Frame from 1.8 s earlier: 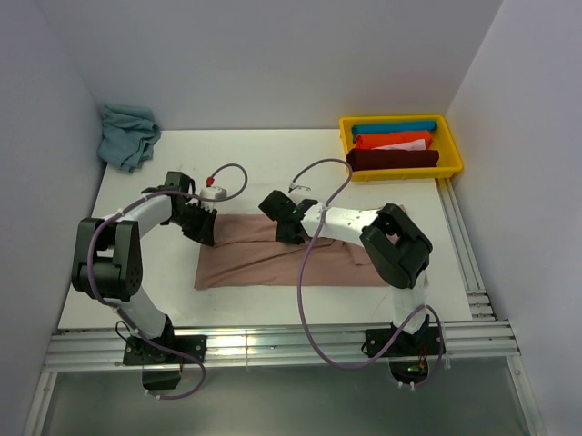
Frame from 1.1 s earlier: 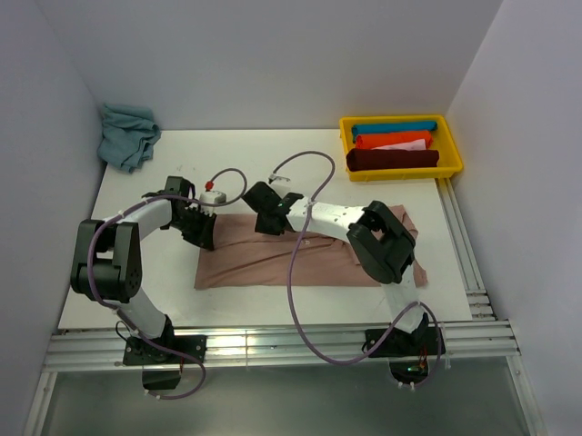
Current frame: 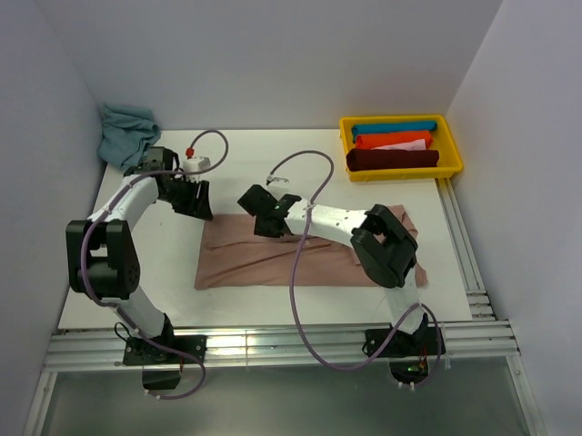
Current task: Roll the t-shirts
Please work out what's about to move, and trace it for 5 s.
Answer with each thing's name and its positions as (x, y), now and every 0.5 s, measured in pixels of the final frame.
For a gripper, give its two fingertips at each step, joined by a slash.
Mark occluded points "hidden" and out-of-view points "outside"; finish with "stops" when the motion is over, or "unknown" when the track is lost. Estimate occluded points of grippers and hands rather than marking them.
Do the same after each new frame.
dusty pink t-shirt: (311, 249) (311, 249) (311, 249) (311, 249) (311, 249) (313, 248) (317, 247) (321, 247) stops
robot's left gripper: (202, 216)/(212, 218) (203, 227)/(213, 227) (203, 226)/(214, 225) (204, 226)/(214, 225) (209, 227)/(209, 227) (211, 222)/(211, 222) (216, 217)/(216, 217) (226, 217)/(226, 217) (236, 222)/(236, 222) (235, 212)/(246, 217) (229, 195)/(242, 198)
robot's right gripper: (262, 231)/(268, 232) (208, 254)/(214, 254) (196, 276)/(207, 275) (192, 283)/(205, 281) (199, 285)/(202, 285) (204, 276)/(204, 276) (208, 268)/(208, 268) (224, 272)/(224, 272) (236, 279)/(236, 279) (238, 277)/(241, 278) (237, 265)/(243, 266)

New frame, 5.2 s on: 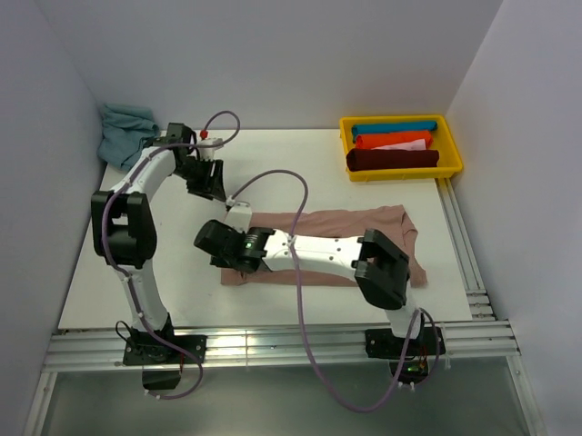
robot's left gripper: (214, 199)/(227, 199) (220, 221)/(231, 219) (223, 223)/(232, 222) (217, 214)/(226, 215) (217, 210)/(221, 211) (216, 213)/(216, 213) (205, 216)/(206, 216) (202, 224)/(210, 225) (214, 234)/(221, 233) (220, 230)/(220, 230) (224, 227)/(224, 227)
robot's right gripper: (217, 255)/(224, 256) (223, 268)/(236, 268) (223, 273)/(239, 272) (224, 276)/(239, 274) (227, 276)/(237, 275) (224, 279)/(224, 279) (219, 285)/(219, 285) (217, 282)/(217, 282) (218, 283)/(218, 283) (219, 282)/(219, 282) (211, 273)/(224, 274)

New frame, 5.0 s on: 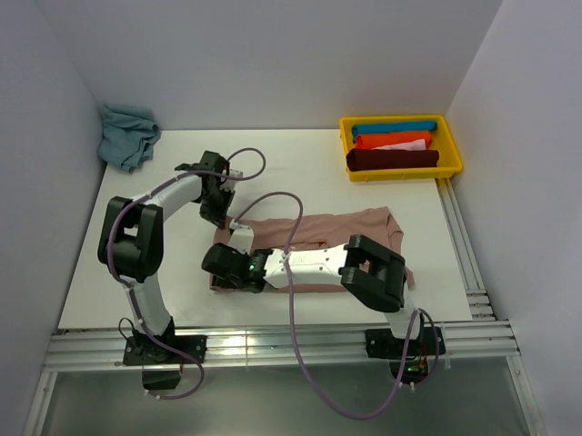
robot's left gripper: (223, 227)/(223, 227) (226, 226)/(226, 226) (226, 226)/(226, 226) (227, 226)/(227, 226) (226, 224)/(230, 226) (223, 215)/(234, 218) (216, 213)/(226, 214) (221, 232)/(230, 233) (224, 226)/(233, 228) (228, 230)/(237, 232) (227, 231)/(237, 233)
robot's right gripper: (215, 277)/(228, 278) (201, 263)/(217, 262) (210, 265)/(227, 264) (217, 269)/(227, 268) (228, 268)/(228, 268) (232, 267)/(232, 267) (238, 269)/(238, 269) (236, 266)/(236, 266) (237, 268)/(237, 268) (238, 268)/(238, 268) (233, 265)/(241, 269)

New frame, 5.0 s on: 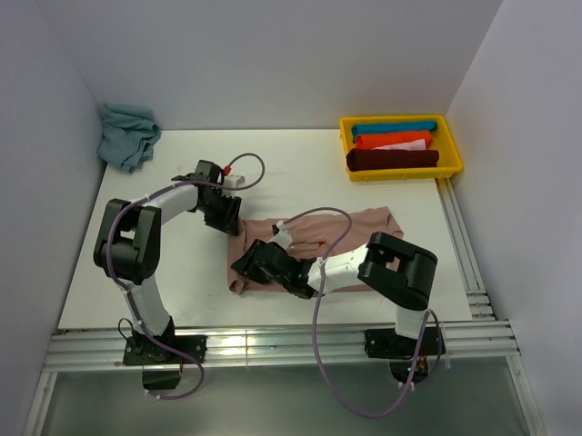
robot's left gripper: (227, 231)/(237, 233) (227, 230)/(237, 233) (227, 230)/(236, 233) (227, 230)/(236, 233) (226, 230)/(236, 233) (226, 230)/(236, 233) (226, 230)/(236, 233) (226, 230)/(235, 233) (224, 230)/(236, 233) (221, 214)/(237, 217) (222, 221)/(236, 221)
robot's right gripper: (233, 266)/(241, 269) (232, 277)/(239, 279) (235, 287)/(235, 287) (235, 291)/(238, 292) (223, 296)/(237, 297) (210, 263)/(224, 263) (224, 267)/(239, 265) (224, 275)/(241, 272) (236, 281)/(241, 280) (239, 281)/(241, 281) (241, 281)/(243, 282)

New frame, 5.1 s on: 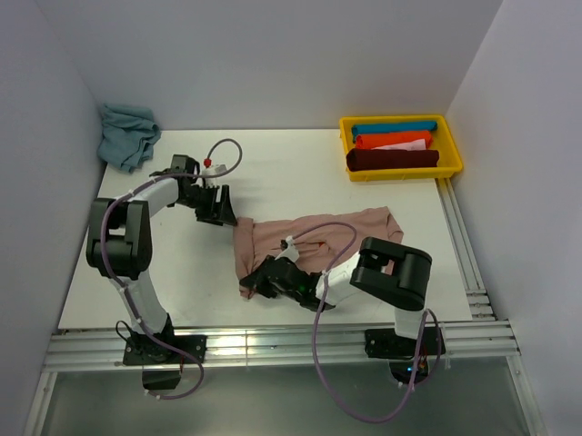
robot's left gripper: (224, 224)/(237, 223) (239, 227)/(247, 226) (242, 227)/(242, 227) (241, 229)/(241, 229) (241, 229)/(241, 229) (241, 229)/(241, 229) (240, 229)/(241, 229) (231, 213)/(245, 214) (228, 235)/(239, 235) (238, 238)/(244, 238) (237, 237)/(243, 238)
robot's right gripper: (242, 282)/(243, 283) (240, 283)/(242, 284) (228, 277)/(240, 281) (226, 266)/(243, 267) (234, 261)/(251, 260) (228, 259)/(246, 258) (239, 264)/(244, 264) (245, 265)/(247, 265) (237, 264)/(239, 264) (233, 260)/(239, 265) (236, 269)/(249, 274)

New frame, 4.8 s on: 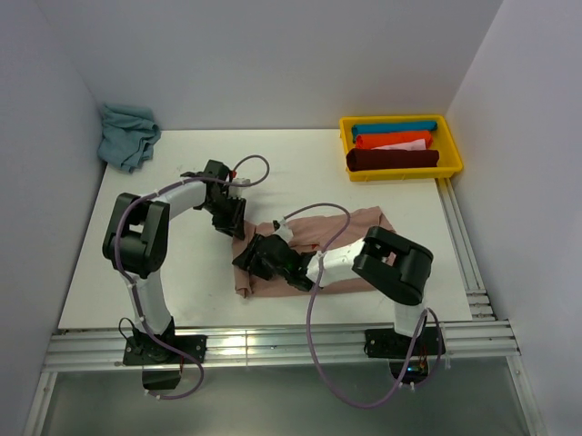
robot's left gripper: (237, 237)/(243, 238) (236, 237)/(242, 238) (237, 237)/(243, 238) (237, 237)/(243, 238) (237, 237)/(243, 238) (237, 237)/(243, 238) (237, 237)/(243, 238) (236, 236)/(246, 238) (227, 209)/(243, 209) (230, 226)/(244, 226) (240, 234)/(249, 236)
robot's right gripper: (234, 262)/(246, 267) (236, 279)/(248, 282) (233, 286)/(243, 289) (223, 289)/(238, 289) (233, 257)/(238, 257) (233, 255)/(240, 255) (234, 269)/(249, 268) (240, 273)/(247, 273) (248, 276)/(250, 276) (244, 267)/(245, 268) (237, 263)/(244, 270)

